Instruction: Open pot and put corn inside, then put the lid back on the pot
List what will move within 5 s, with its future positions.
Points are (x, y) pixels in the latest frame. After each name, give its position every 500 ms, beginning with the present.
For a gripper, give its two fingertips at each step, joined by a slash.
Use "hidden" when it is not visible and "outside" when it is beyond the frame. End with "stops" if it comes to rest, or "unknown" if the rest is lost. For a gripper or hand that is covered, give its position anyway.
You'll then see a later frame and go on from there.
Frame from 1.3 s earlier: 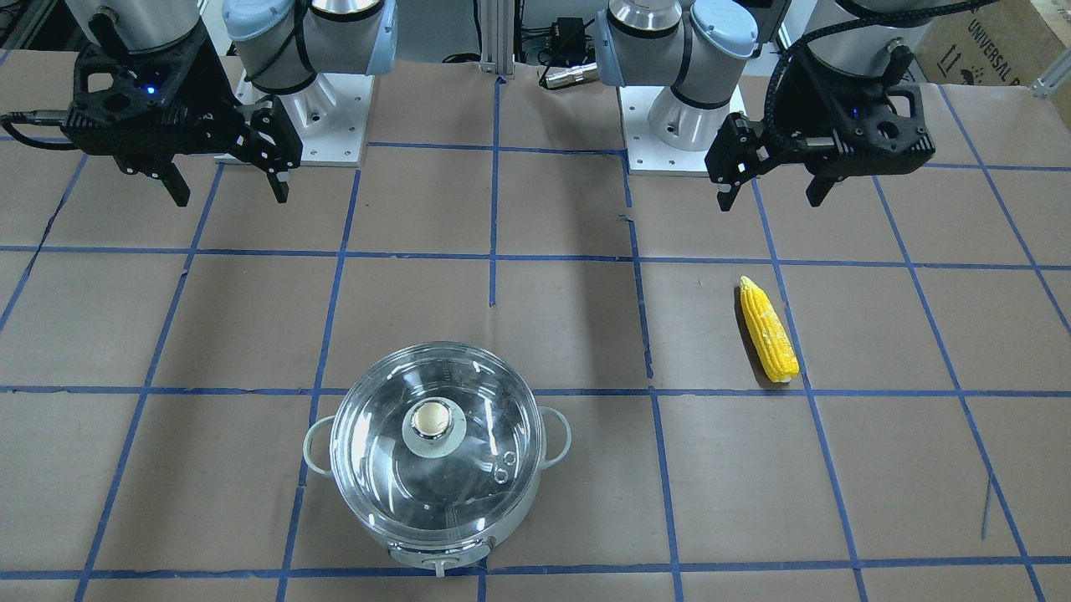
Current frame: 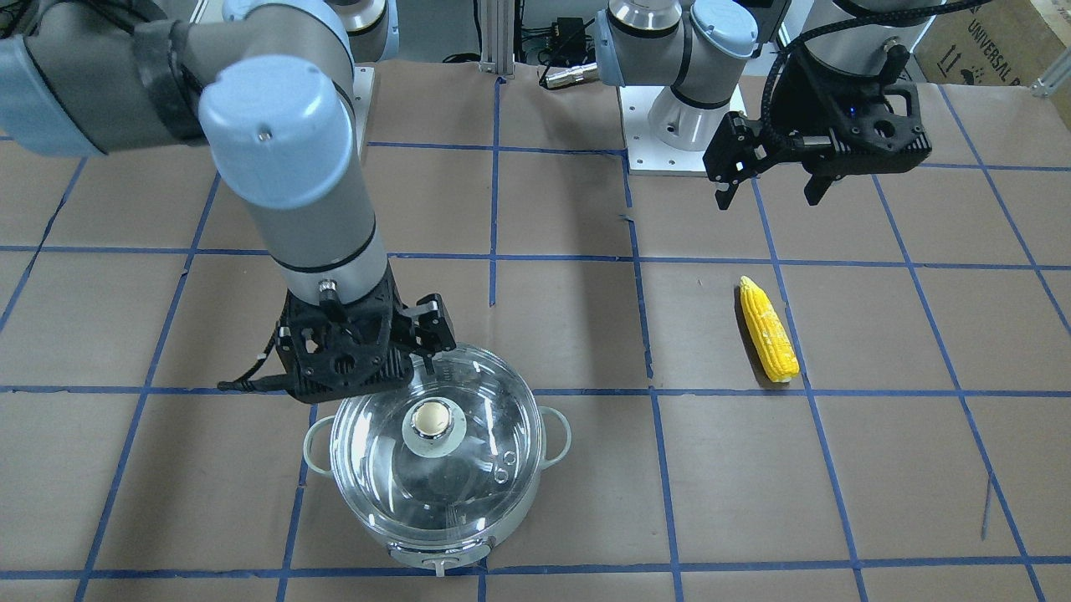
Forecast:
robot's right gripper: (426, 367)/(341, 382) (452, 412)/(374, 427) (458, 430)/(381, 446) (459, 435)/(388, 451) (445, 438)/(401, 448) (428, 439)/(410, 443) (422, 436)/(417, 438) (461, 421)/(416, 433) (463, 422)/(384, 443) (450, 433)/(375, 454) (448, 434)/(376, 453)

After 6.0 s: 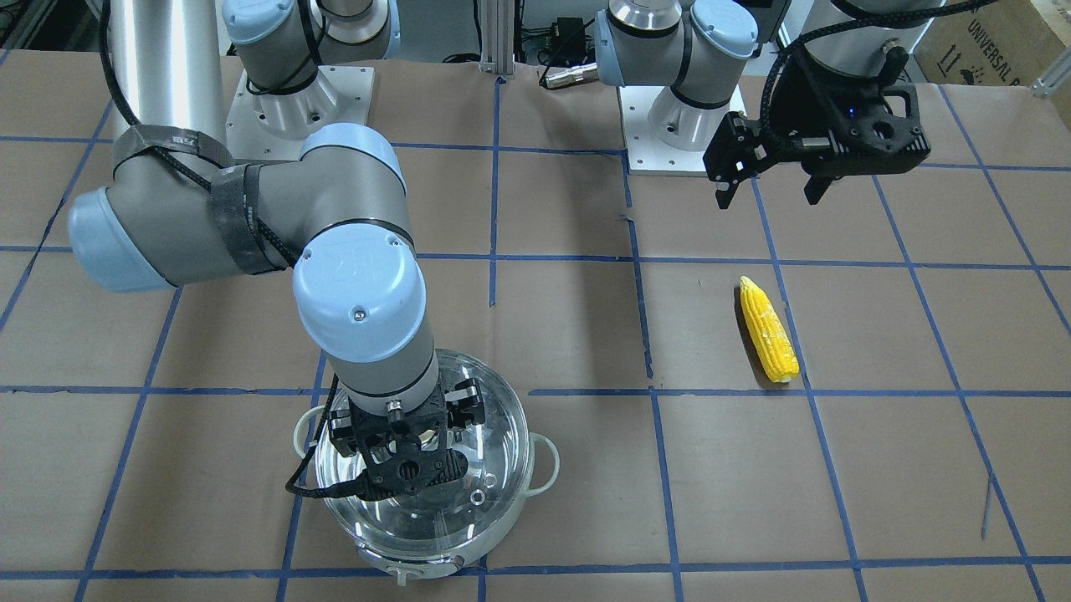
glass pot lid: (422, 448) (420, 450) (417, 453) (375, 460) (307, 471) (214, 486) (153, 496) (141, 501) stops
yellow corn cob: (768, 331) (768, 331) (768, 331) (768, 331) (768, 331) (767, 331) (765, 331) (760, 342) (753, 357) (652, 390) (546, 424)
robot's left gripper: (805, 199)/(724, 203) (805, 199)/(724, 203) (806, 198)/(724, 202) (805, 195)/(724, 198) (834, 263)/(763, 264) (821, 329)/(762, 328) (800, 347)/(749, 344) (783, 352)/(760, 351) (766, 374)/(752, 373) (680, 404)/(664, 403) (536, 427)/(518, 426)
robot's right gripper: (454, 434)/(384, 450) (443, 437)/(393, 450) (437, 440)/(396, 451) (417, 440)/(374, 453) (322, 459)/(272, 475) (203, 493)/(149, 508) (137, 506)/(81, 520) (126, 513)/(68, 527) (127, 516)/(69, 529) stops

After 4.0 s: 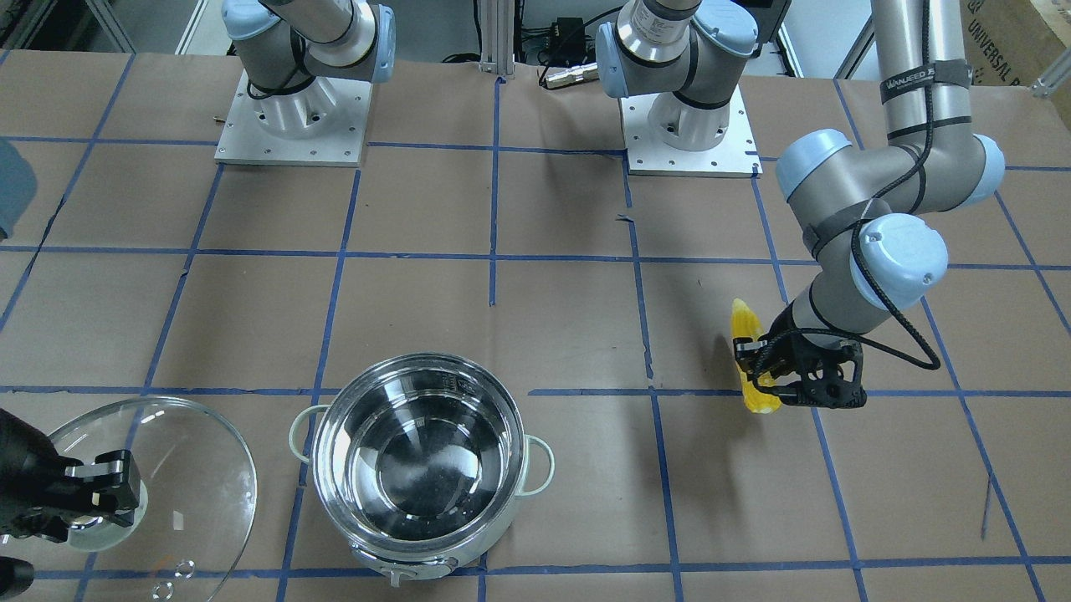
glass pot lid: (139, 505) (141, 506) (142, 507) (150, 507) (198, 500) (247, 492) (300, 480) (367, 455) (400, 445) stops
yellow corn cob: (753, 358) (647, 392) (541, 425) (447, 455) (436, 459) (425, 464) (417, 467) stops
robot's left gripper: (763, 376)/(749, 375) (675, 405)/(659, 405) (530, 428)/(512, 427) (465, 465)/(448, 465) (485, 480)/(420, 478) (551, 458)/(466, 450) (691, 356)/(606, 347) (760, 251)/(673, 245) (773, 223)/(685, 217) (796, 222)/(710, 222) (791, 225)/(707, 225)
robot's right gripper: (127, 516)/(70, 530) (131, 517)/(74, 531) (133, 517)/(76, 531) (134, 518)/(77, 532) (136, 517)/(80, 531) (199, 500)/(144, 512) (333, 472)/(283, 481) (408, 435)/(363, 442) (416, 434)/(372, 441) (419, 436)/(376, 443) (428, 432)/(386, 438)

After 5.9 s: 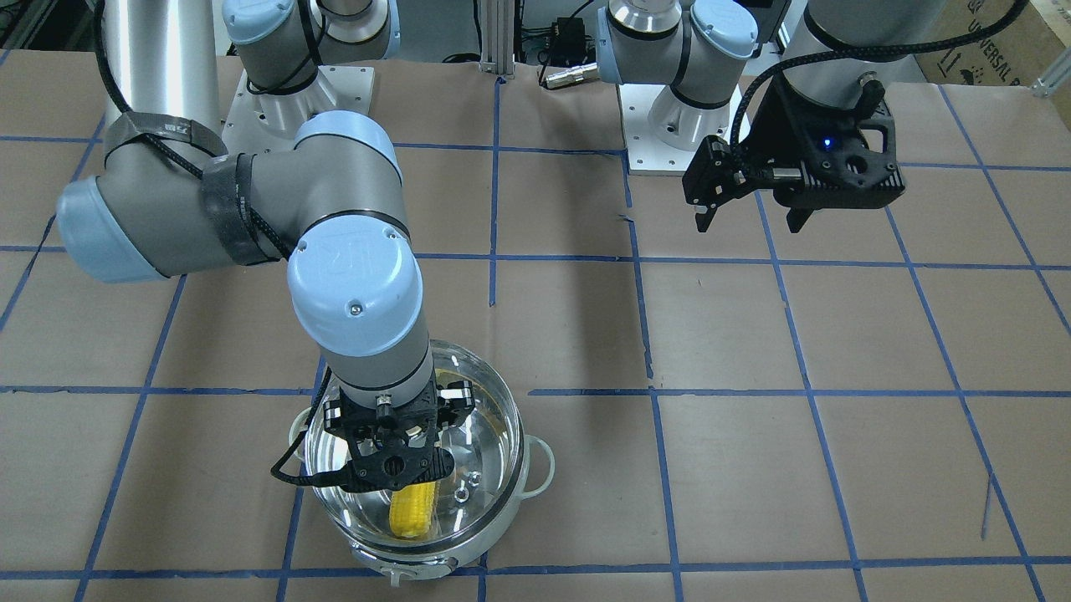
robot's right gripper: (432, 432)/(391, 439) (437, 434)/(396, 440) (439, 437)/(398, 443) (437, 439)/(395, 445) (437, 445)/(395, 451) (440, 451)/(396, 457) (455, 445)/(382, 456) (465, 444)/(384, 456) (482, 448)/(400, 462) (489, 445)/(409, 459) (490, 440)/(410, 454)

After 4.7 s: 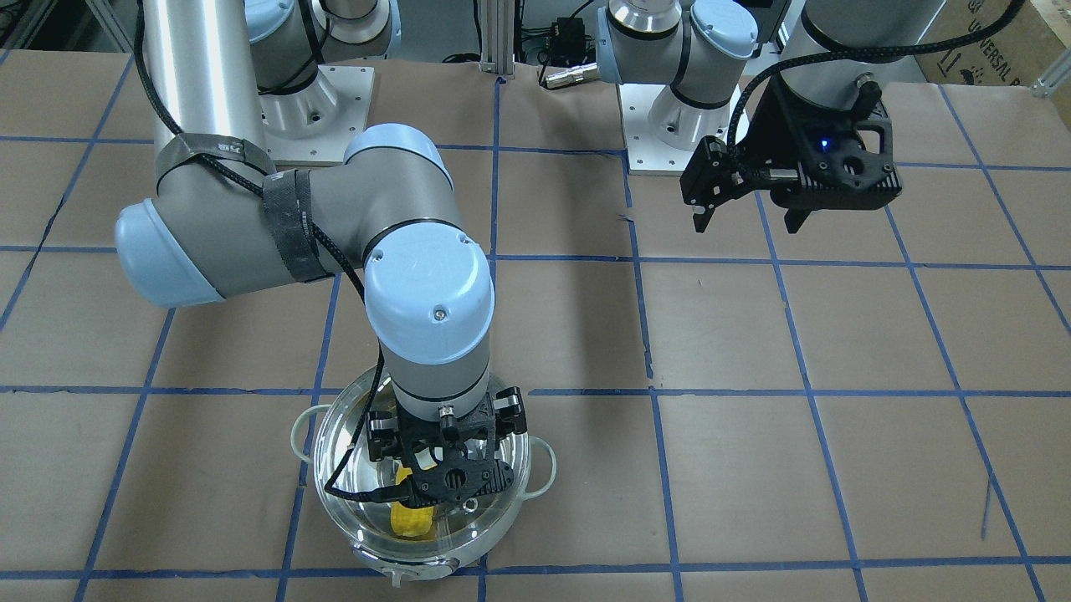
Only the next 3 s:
robot's right gripper: (490, 442)/(411, 456) (488, 441)/(409, 456) (462, 454)/(375, 471) (368, 431)/(270, 445) (312, 323)/(213, 329) (267, 268)/(171, 267) (263, 265)/(167, 264)

